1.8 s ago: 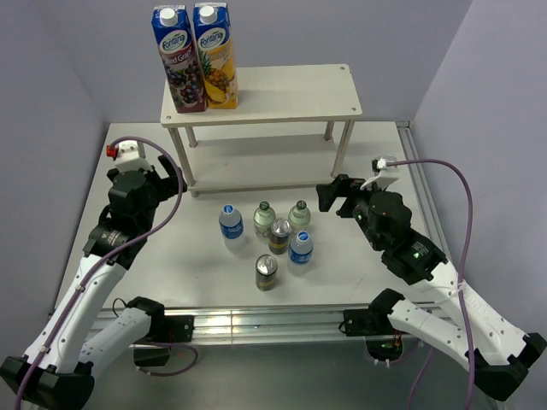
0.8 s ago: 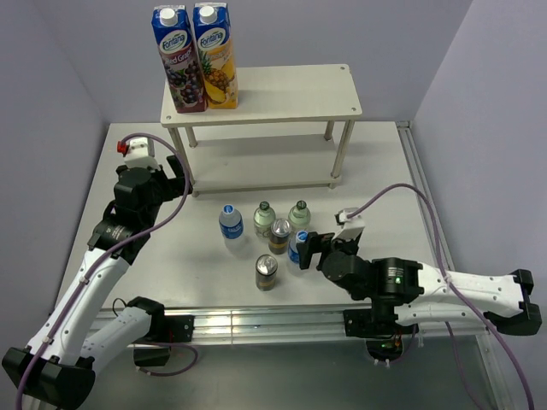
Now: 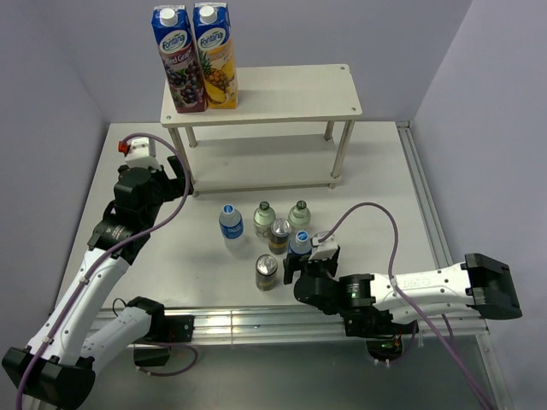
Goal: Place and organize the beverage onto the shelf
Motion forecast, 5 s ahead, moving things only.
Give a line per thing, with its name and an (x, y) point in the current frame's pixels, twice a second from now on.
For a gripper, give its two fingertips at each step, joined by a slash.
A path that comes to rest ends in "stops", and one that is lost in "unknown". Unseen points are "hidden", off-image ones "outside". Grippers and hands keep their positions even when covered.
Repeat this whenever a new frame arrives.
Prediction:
water bottle with blue label: (300, 252) (314, 214) (328, 176) (325, 129) (307, 96) (291, 67) (288, 66) stops
robot's right gripper: (285, 260)/(314, 255) (296, 250)/(313, 249) (306, 190)/(328, 189) (299, 68)/(325, 68) (294, 74)/(315, 74) (278, 68)/(299, 67) (262, 80)/(297, 78) (267, 121)/(305, 117) (235, 232)/(266, 219) (221, 247)/(250, 235) (217, 236)/(246, 225)

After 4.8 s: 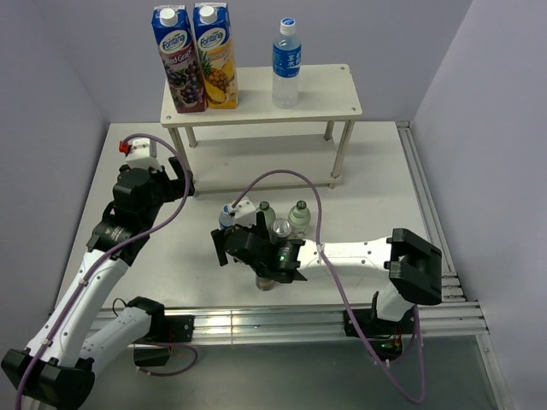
water bottle with blue label: (232, 227) (233, 227) (232, 218) (283, 132) (315, 82) (311, 77) (311, 67) (312, 58) (315, 57) stops
robot's right gripper: (219, 244)/(248, 232) (217, 230)/(246, 222) (226, 226)/(243, 219) (267, 119)/(294, 116) (303, 68)/(330, 68) (308, 64)/(331, 65) (314, 59)/(336, 62) (311, 41)/(346, 49) (307, 52)/(341, 60) (309, 60)/(343, 67) (310, 126)/(344, 131)

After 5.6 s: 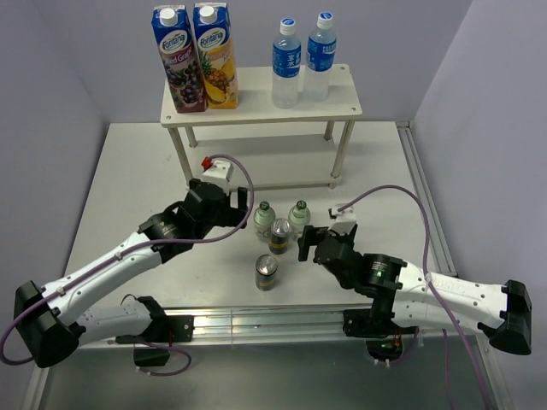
glass bottle with green cap: (299, 220) (299, 218) (299, 216) (301, 215) (302, 214) hidden hidden hidden hidden hidden (312, 153)
robot's left gripper: (216, 202)/(247, 208) (229, 233)/(257, 237) (232, 227)/(261, 231) (230, 215)/(260, 219) (199, 164)/(233, 166) (186, 172)/(219, 173) stops
robot's right gripper: (300, 240)/(328, 238) (295, 233)/(323, 235) (291, 224)/(317, 228) (290, 218)/(316, 222) (292, 210)/(312, 214) (297, 211)/(318, 213) (297, 168)/(319, 172) (305, 156)/(325, 160) (301, 152)/(324, 157) (301, 152)/(328, 158) (296, 159)/(325, 165)

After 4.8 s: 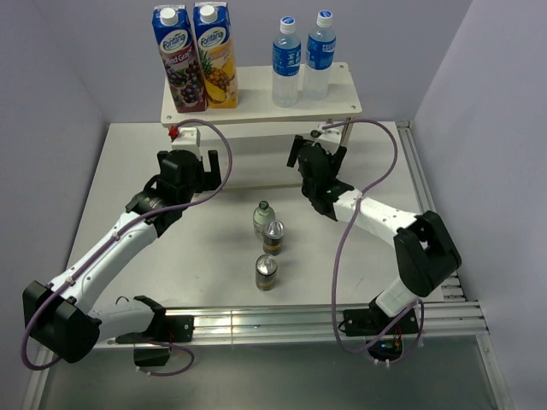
glass bottle with green cap: (264, 220) (264, 220) (264, 220) (264, 219) (264, 218) (276, 192) (288, 166) (291, 157) stops
robot's right gripper: (299, 150)/(327, 157) (276, 184)/(305, 184) (257, 207)/(285, 203) (256, 206)/(278, 203) (261, 203)/(270, 201) (264, 201)/(273, 199) (289, 157)/(298, 157) (289, 146)/(298, 146) (290, 140)/(300, 141) (280, 136)/(307, 139) (281, 148)/(311, 152)

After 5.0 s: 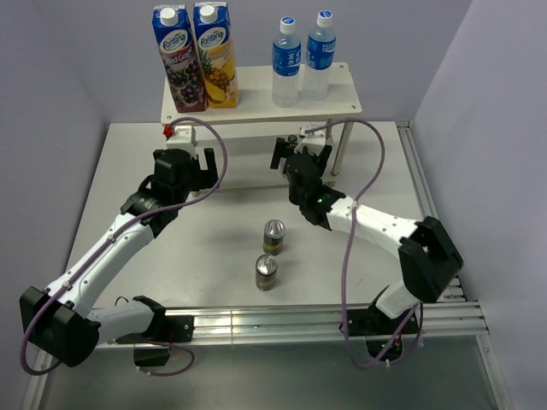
robot's left gripper: (183, 170)/(215, 169) (222, 195)/(254, 203) (248, 264)/(280, 277) (242, 280)/(272, 289) (257, 266)/(287, 273) (251, 259)/(270, 260) (220, 210)/(239, 208) (212, 171)/(230, 170) (200, 163)/(217, 161) (201, 155)/(218, 152) (203, 159)/(229, 156)
robot's right gripper: (281, 148)/(311, 152) (297, 206)/(326, 208) (313, 223)/(342, 224) (318, 224)/(347, 226) (318, 227)/(348, 228) stops

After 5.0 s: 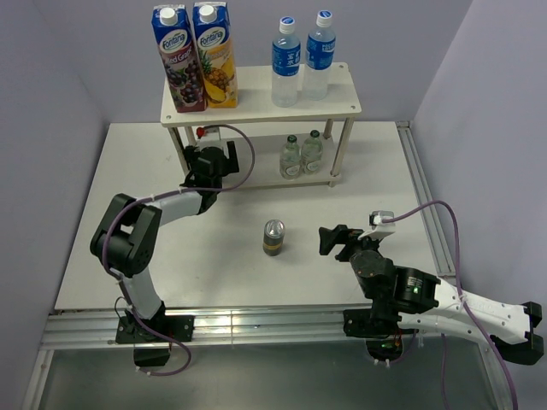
robot's left gripper: (202, 158)/(229, 155) (193, 171)/(221, 165) (219, 231)/(247, 230) (244, 252)/(272, 257) (266, 236)/(293, 241) (271, 217)/(288, 221) (250, 194)/(267, 196) (233, 163)/(250, 164) (233, 155)/(250, 154) (230, 154)/(255, 153) (232, 165)/(258, 165)

